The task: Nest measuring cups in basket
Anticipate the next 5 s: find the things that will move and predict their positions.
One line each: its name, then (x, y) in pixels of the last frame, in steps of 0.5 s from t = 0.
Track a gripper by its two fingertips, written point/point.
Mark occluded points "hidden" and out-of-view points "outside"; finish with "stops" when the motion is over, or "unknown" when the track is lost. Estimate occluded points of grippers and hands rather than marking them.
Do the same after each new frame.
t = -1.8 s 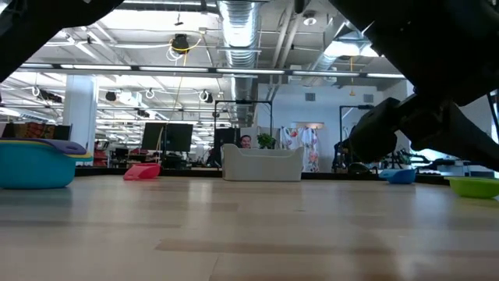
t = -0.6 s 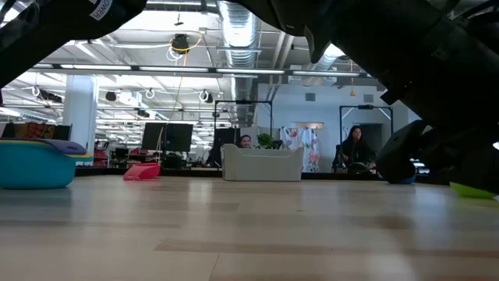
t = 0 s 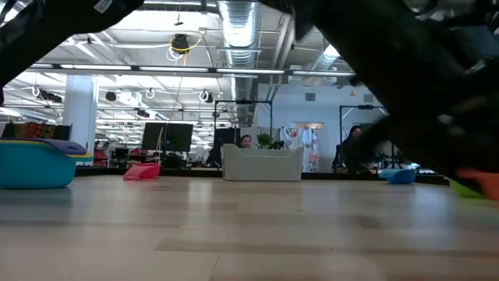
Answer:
yellow measuring cup: (41, 158) (41, 158) (41, 158) (41, 158) (41, 158) (46, 158) (51, 159) stops
purple measuring cup: (42, 153) (42, 153) (42, 153) (42, 153) (42, 153) (47, 154) (53, 155) stops
orange measuring cup: (493, 185) (298, 113) (231, 78) (124, 91) (58, 115) (47, 136) (52, 146) (54, 148) stops
robot's left gripper: outside (280, 124)/(280, 124) (226, 98)/(226, 98) (115, 99)/(115, 98) (64, 128)/(63, 128) (58, 141)/(55, 140) (53, 120)/(45, 116) (104, 92)/(104, 86) (163, 86)/(171, 78) (170, 106)/(181, 98) (168, 108)/(179, 100)
robot's right gripper: outside outside outside/(449, 5) (418, 14)/(421, 28) (400, 27)/(406, 40) (386, 34)/(399, 53) (379, 49)/(396, 67) (362, 78)/(380, 90) (395, 136)/(411, 137) (404, 166)/(416, 166) (401, 176)/(410, 176)

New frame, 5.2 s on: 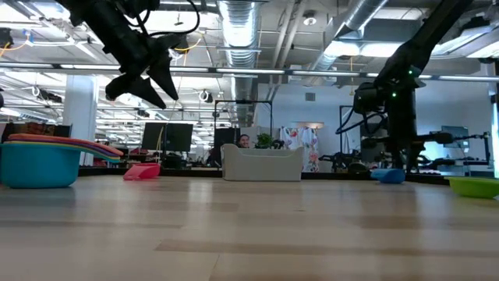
teal measuring cup: (48, 165) (48, 165) (48, 165) (48, 165) (47, 165) (40, 165) (34, 165) stops
yellow measuring cup: (52, 159) (52, 159) (52, 159) (52, 159) (51, 159) (43, 158) (34, 158) stops
purple measuring cup: (55, 155) (55, 155) (55, 155) (55, 155) (53, 154) (44, 154) (34, 154) stops
orange measuring cup: (56, 150) (56, 150) (56, 150) (56, 150) (55, 150) (44, 150) (34, 149) stops
blue measuring cup: (389, 176) (379, 174) (326, 125) (260, 83) (245, 77) (244, 73) (218, 69) (175, 65) (159, 72) (172, 78) (197, 62)
robot's left gripper: (168, 106)/(177, 98) (162, 83)/(167, 79) (148, 69)/(152, 64) (76, 90)/(81, 88) (86, 150)/(89, 150) (94, 147)/(94, 147) (95, 89)/(95, 89) outside outside (4, 122)/(4, 122) (29, 122)/(29, 122)
robot's right gripper: (402, 176)/(408, 176) (389, 169)/(390, 169) (339, 125)/(339, 125) (265, 78)/(265, 79) (252, 72)/(252, 72) (249, 69)/(249, 69) (236, 64)/(236, 64) (197, 70)/(197, 70) (168, 78)/(168, 78) (186, 78)/(186, 78) (207, 63)/(207, 63)

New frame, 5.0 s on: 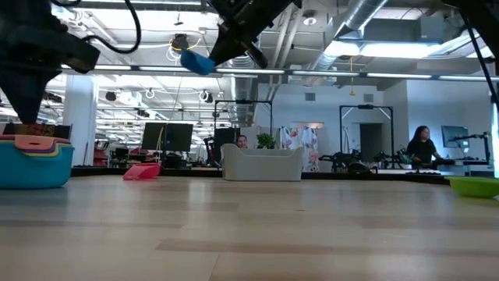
teal measuring cup: (34, 165) (34, 165) (75, 166) (123, 167) (145, 168) (145, 168) (145, 168) (147, 168) (150, 168) stops
yellow measuring cup: (34, 158) (34, 158) (72, 159) (120, 160) (143, 161) (143, 161) (143, 161) (144, 161) (146, 161) stops
purple measuring cup: (34, 154) (34, 154) (70, 155) (118, 155) (143, 156) (143, 156) (143, 156) (143, 157) (145, 157) stops
orange measuring cup: (34, 149) (34, 149) (68, 150) (117, 152) (142, 152) (142, 152) (142, 152) (143, 153) (144, 153) (147, 153) (149, 153)
blue measuring cup: (197, 62) (211, 60) (228, 56) (245, 61) (228, 77) (184, 89) (159, 116) (156, 136) (157, 148) (152, 148) (148, 148)
robot's left gripper: (29, 122)/(29, 122) (58, 143)/(58, 143) (95, 166)/(95, 166) (154, 157)/(154, 157) (157, 125)/(157, 125) (117, 94)/(117, 94) (103, 93)/(108, 92) (102, 93)/(110, 91) (97, 93)/(104, 89) (93, 133)/(98, 129) (113, 160)/(115, 158)
robot's right gripper: (207, 63)/(207, 63) (220, 62)/(220, 62) (235, 54)/(235, 54) (255, 65)/(255, 65) (235, 80)/(235, 80) (201, 99)/(201, 99) (176, 120)/(176, 120) (172, 131)/(178, 137) (179, 118)/(194, 129) (208, 140)/(216, 144) (167, 151)/(172, 154)

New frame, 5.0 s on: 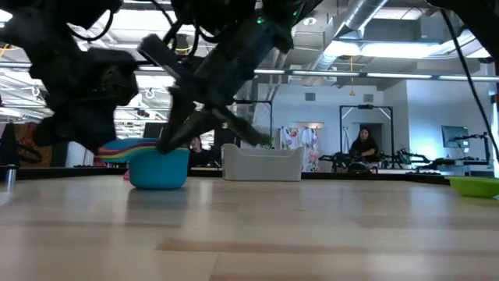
teal measuring cup: (154, 168) (161, 169) stops
yellow measuring cup: (150, 161) (160, 162) stops
purple measuring cup: (149, 157) (160, 157) stops
orange measuring cup: (149, 153) (161, 153) stops
blue measuring cup: (148, 148) (161, 148) (167, 148) stops
pink measuring cup: (143, 172) (143, 172) (143, 172) (143, 172) (143, 172) (143, 172) (143, 172) (139, 170) (137, 151) (148, 112) (155, 93)
robot's left gripper: (113, 160)/(115, 158) (129, 152)/(131, 150) (145, 146)/(146, 144) (133, 140)/(135, 138) (138, 103)/(140, 102) (136, 110)/(147, 108) (139, 151)/(148, 150) (135, 173)/(142, 173) (146, 145)/(146, 145) (154, 94)/(154, 93) (160, 90)/(160, 90)
robot's right gripper: (167, 151)/(172, 154) (220, 132)/(224, 133) (253, 39)/(261, 48) (313, 50)/(319, 60) (341, 30)/(345, 45) (371, 81)/(376, 88) (356, 78)/(366, 89) (357, 80)/(367, 89) (354, 87)/(358, 91) (335, 78)/(336, 80) (340, 81)/(341, 83)

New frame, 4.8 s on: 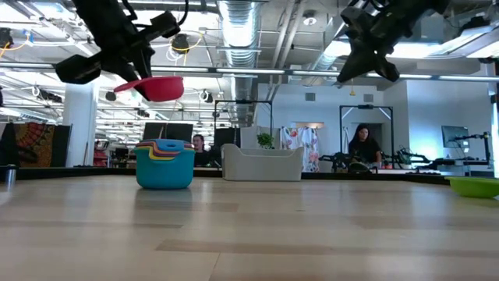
pink measuring cup: (154, 88) (155, 100) (156, 111) (157, 123) (159, 136) (161, 144) stops
robot's left gripper: (154, 97)/(155, 97) (170, 96)/(171, 96) (157, 108)/(158, 108) (151, 123)/(153, 123) (142, 125)/(159, 123) (96, 130)/(116, 130) (117, 139)/(127, 138) (146, 137)/(148, 137) (144, 137)/(145, 137) (136, 139)/(136, 139) (140, 97)/(141, 96)
robot's right gripper: (336, 80)/(337, 80) (341, 80)/(342, 81) (343, 81)/(344, 82) (345, 82)/(346, 84) (346, 82)/(348, 85) (346, 90)/(348, 92) (282, 105)/(283, 106) (246, 118)/(247, 119) (228, 139)/(228, 139) (184, 146)/(184, 147) (261, 138)/(263, 140)

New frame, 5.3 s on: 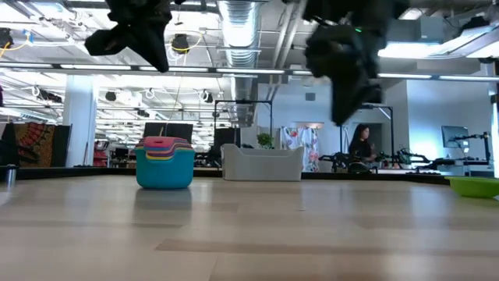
green measuring cup: (476, 187) (476, 187) (476, 187) (465, 187) (353, 133) (243, 89) (157, 88) (165, 110) (170, 129) (166, 135) (161, 141)
robot's left gripper: (168, 70)/(168, 70) (183, 79)/(187, 76) (182, 84)/(189, 80) (168, 90)/(175, 86) (144, 94)/(150, 91) (135, 77)/(141, 74) (128, 69)/(132, 66) (117, 72)/(121, 70) (116, 71)/(120, 69) (116, 71)/(120, 69) (110, 72)/(114, 70)
robot's right gripper: (331, 122)/(335, 127) (455, 150)/(461, 154) (474, 179)/(479, 181) (466, 194)/(466, 194) (358, 140)/(358, 140) (259, 100)/(259, 101) (182, 99)/(182, 99) (186, 131)/(187, 131) (181, 127)/(184, 129) (176, 123)/(188, 133) (183, 127)/(209, 145)

